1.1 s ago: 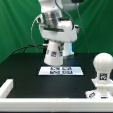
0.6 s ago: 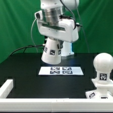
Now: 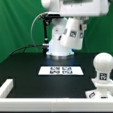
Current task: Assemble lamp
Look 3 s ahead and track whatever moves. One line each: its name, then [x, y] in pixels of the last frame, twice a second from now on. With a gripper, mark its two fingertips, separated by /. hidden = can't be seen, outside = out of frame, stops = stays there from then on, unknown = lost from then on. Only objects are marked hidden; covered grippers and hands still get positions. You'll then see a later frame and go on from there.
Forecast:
white lamp shade with tags: [73, 34] [89, 33] [102, 31] [102, 29] [102, 35] [102, 51] [103, 67]
gripper: [81, 28]/[82, 28] [82, 31]/[83, 31] [112, 23]/outside [112, 20]/outside [112, 30]/outside outside [110, 49]/outside

